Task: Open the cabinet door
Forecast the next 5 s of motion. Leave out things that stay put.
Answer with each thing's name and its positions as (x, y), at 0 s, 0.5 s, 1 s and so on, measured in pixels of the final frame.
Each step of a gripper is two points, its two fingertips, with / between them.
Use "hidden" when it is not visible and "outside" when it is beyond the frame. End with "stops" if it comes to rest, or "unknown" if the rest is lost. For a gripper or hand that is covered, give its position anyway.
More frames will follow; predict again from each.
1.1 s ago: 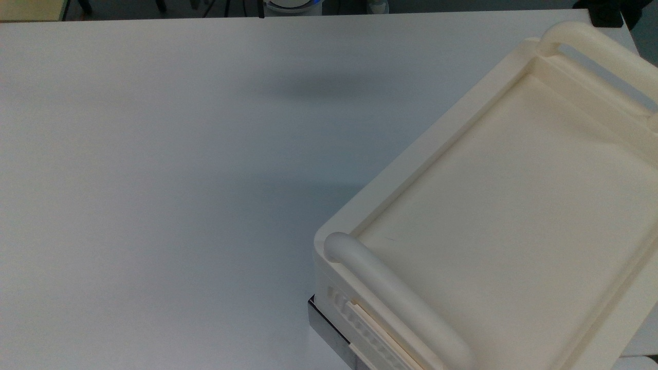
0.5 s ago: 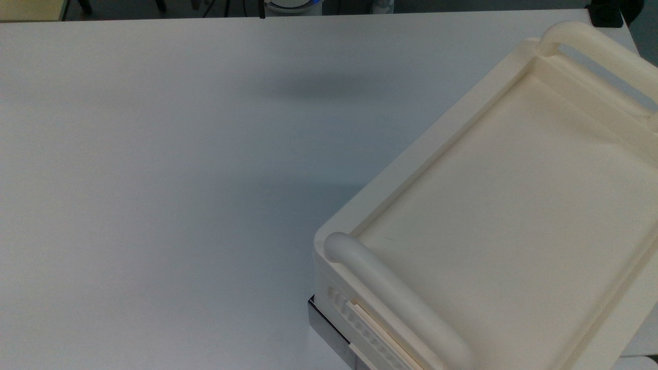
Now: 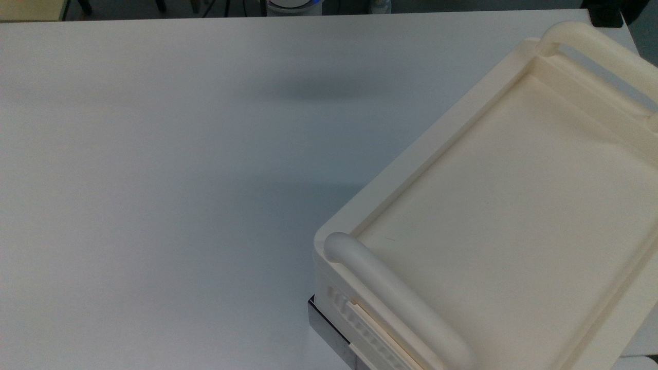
white cabinet door with copper handle: hidden hidden hidden hidden hidden hidden hidden hidden (391, 152) (344, 151) (304, 159)
cream plastic cabinet: (504, 232) (504, 232) (504, 232) (504, 232) (504, 232) (506, 234) (507, 234) (504, 237) (499, 241) (497, 246) (498, 249)
gripper: (200, 10)/(262, 12) (233, 19)/(294, 8) (317, 38)/(367, 20) (422, 82)/(447, 68) (453, 107)/(476, 93) (459, 114)/(478, 102) (470, 111)/(479, 106) (465, 109)/(474, 104) (412, 91)/(422, 86) (319, 86)/(344, 77) (205, 96)/(269, 85)

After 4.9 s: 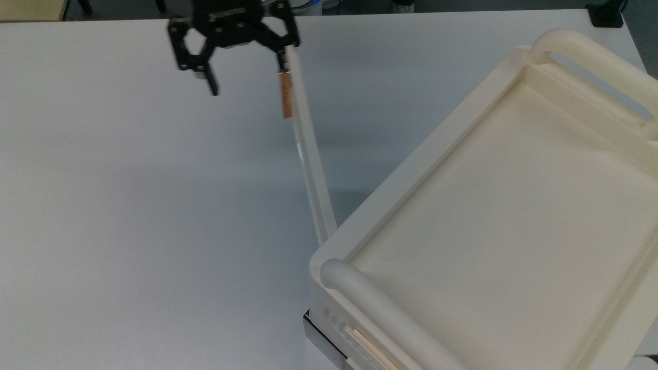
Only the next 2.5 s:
white cabinet door with copper handle: (311, 156) (259, 181) (233, 202) (224, 213) stops
gripper: (217, 94)/(279, 82) (128, 109)/(193, 106) (71, 82)/(137, 86) (116, 21)/(182, 23) outside (211, 14)/(272, 15)

